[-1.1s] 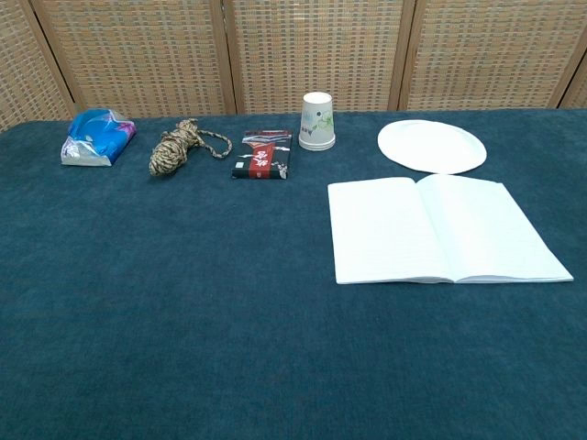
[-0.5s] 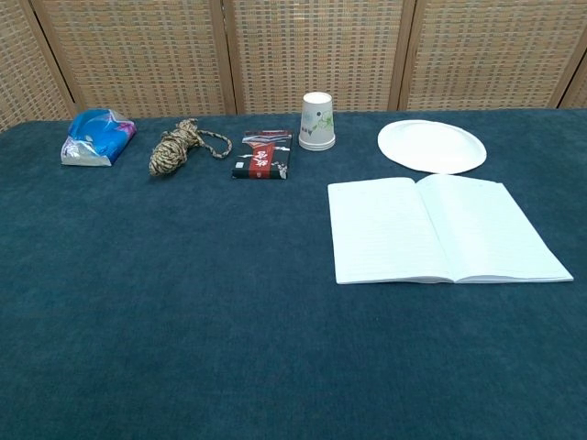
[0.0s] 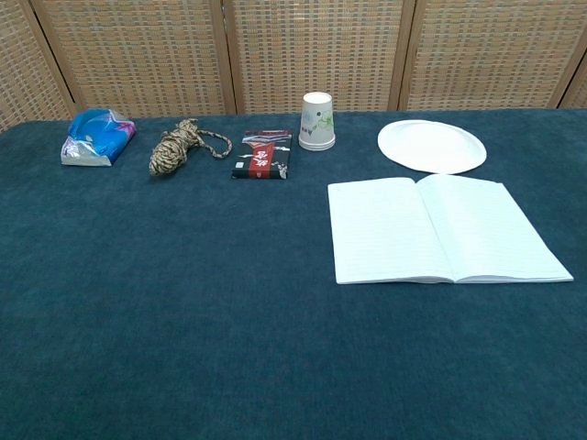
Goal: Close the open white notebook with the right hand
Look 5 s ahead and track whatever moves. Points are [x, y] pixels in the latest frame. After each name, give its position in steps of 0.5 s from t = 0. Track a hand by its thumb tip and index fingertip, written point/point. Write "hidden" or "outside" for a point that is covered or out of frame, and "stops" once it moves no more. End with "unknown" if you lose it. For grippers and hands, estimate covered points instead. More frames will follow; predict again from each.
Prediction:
right robot hand: outside outside [556, 266]/[533, 150] [479, 275]/[428, 170] [432, 275]/[390, 182] [401, 285]/[365, 201] [391, 289]/[356, 209] [388, 290]/[355, 211] [388, 289]/[356, 210] [390, 287]/[359, 208] [398, 262]/[365, 203]

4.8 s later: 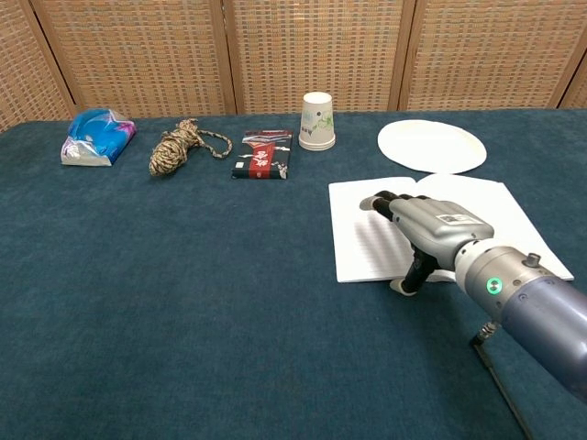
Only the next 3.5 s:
white notebook with yellow stripe: [443, 230] [451, 213] [452, 209] [463, 204] [473, 198] [483, 189] [501, 214] [504, 219]
right robot hand: [392, 283]/[360, 205] [406, 230]/[372, 201] [407, 231]/[380, 194] [423, 214]/[404, 168] [442, 195]/[431, 140] [480, 173]/[472, 113] [538, 183]/[529, 124] [560, 235]/[530, 139]

